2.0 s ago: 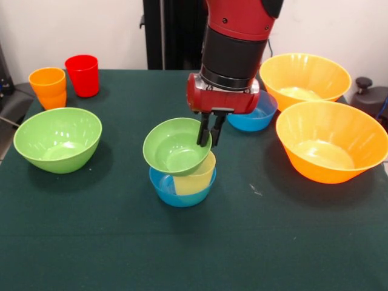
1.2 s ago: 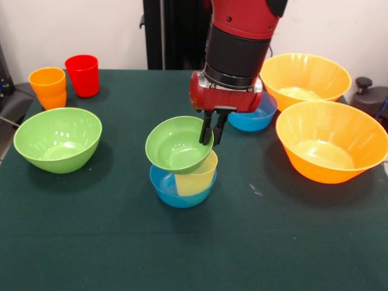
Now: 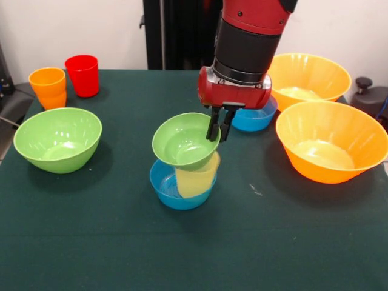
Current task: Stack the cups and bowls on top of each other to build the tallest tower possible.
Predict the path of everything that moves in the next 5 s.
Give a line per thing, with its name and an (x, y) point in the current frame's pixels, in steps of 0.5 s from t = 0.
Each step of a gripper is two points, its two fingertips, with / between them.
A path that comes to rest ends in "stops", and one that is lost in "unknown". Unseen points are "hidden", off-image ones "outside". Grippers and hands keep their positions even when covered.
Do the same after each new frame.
small green bowl: (186, 141) (189, 138) (191, 138) (191, 141) (191, 143) (194, 143) (195, 144) (195, 144) (193, 148) stops
gripper: (218, 141)/(218, 141) (222, 138)/(222, 138) (223, 138)/(223, 138) (221, 143)/(221, 143) (222, 143)/(222, 143) (226, 143)/(206, 142) (224, 145)/(202, 143) (223, 145)/(200, 143) (227, 138)/(203, 136) (237, 114)/(211, 110) (269, 99)/(242, 92)

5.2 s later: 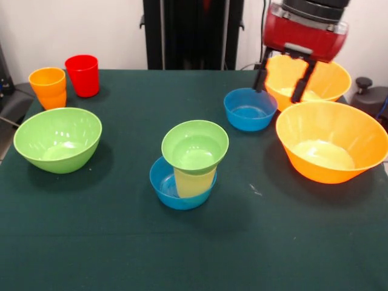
gripper: (289, 101)/(262, 92) (309, 117)/(284, 107) (297, 134)/(274, 123) (303, 146)/(279, 135) (311, 142)/(287, 130) (289, 145)/(266, 138) (259, 106)/(236, 103) (255, 56)/(231, 54) (269, 61)/(245, 60) (270, 82)/(247, 82) (274, 87)/(253, 88)

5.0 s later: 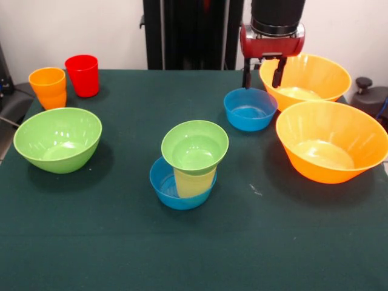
large orange bowl: (331, 142) (331, 142) (331, 142) (331, 142) (331, 142) (331, 142) (331, 142) (331, 142) (331, 142) (334, 143) (341, 146)
gripper: (274, 87)/(253, 88) (283, 89)/(262, 90) (295, 95)/(275, 96) (296, 107)/(275, 107) (295, 121)/(273, 119) (288, 127)/(266, 124) (278, 124)/(257, 120) (270, 121)/(250, 118) (270, 118)/(250, 114) (279, 115)/(260, 112) (288, 116)/(268, 113)

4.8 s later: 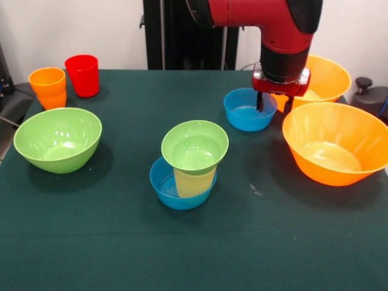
large orange bowl: (338, 144) (346, 150) (353, 156) (354, 158) stops
gripper: (285, 115)/(266, 112) (291, 120)/(271, 118) (295, 129)/(274, 126) (292, 134)/(270, 130) (282, 141)/(259, 136) (277, 141)/(253, 136) (300, 140)/(277, 135) (317, 138)/(293, 134) (320, 137)/(297, 133) (319, 144)/(296, 141) (323, 148)/(299, 145)

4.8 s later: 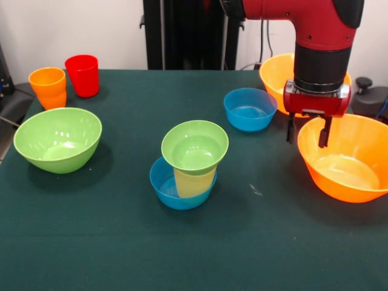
large orange bowl: (354, 158) (358, 158) (352, 156) (335, 145) (318, 134) (323, 134) (331, 138) (348, 140) (360, 139) (355, 141) (348, 142)
gripper: (320, 147)/(297, 144) (327, 149)/(303, 146) (316, 148)/(294, 144) (288, 149)/(268, 144) (277, 152)/(257, 147) (280, 154)/(260, 149) (296, 155)/(275, 151) (312, 153)/(295, 150) (314, 146)/(312, 146) (311, 144)/(309, 144) (302, 130)/(302, 130)

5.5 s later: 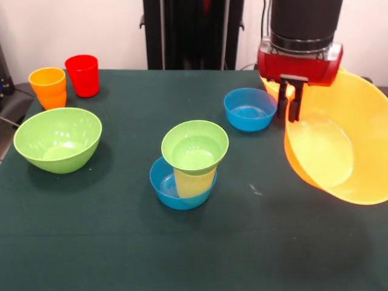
large orange bowl: (346, 135) (323, 121) (262, 108) (194, 89) (196, 84) (232, 79) (246, 80) (237, 94) (232, 105) (236, 109) (241, 109)
gripper: (289, 121)/(289, 121) (260, 102)/(260, 102) (185, 77)/(185, 77) (114, 64)/(114, 64) (110, 65)/(110, 65) (156, 63)/(156, 63) (168, 68)/(168, 68) (172, 86)/(172, 86) (172, 103)/(172, 103) (177, 106)/(177, 106) (185, 107)/(185, 107)

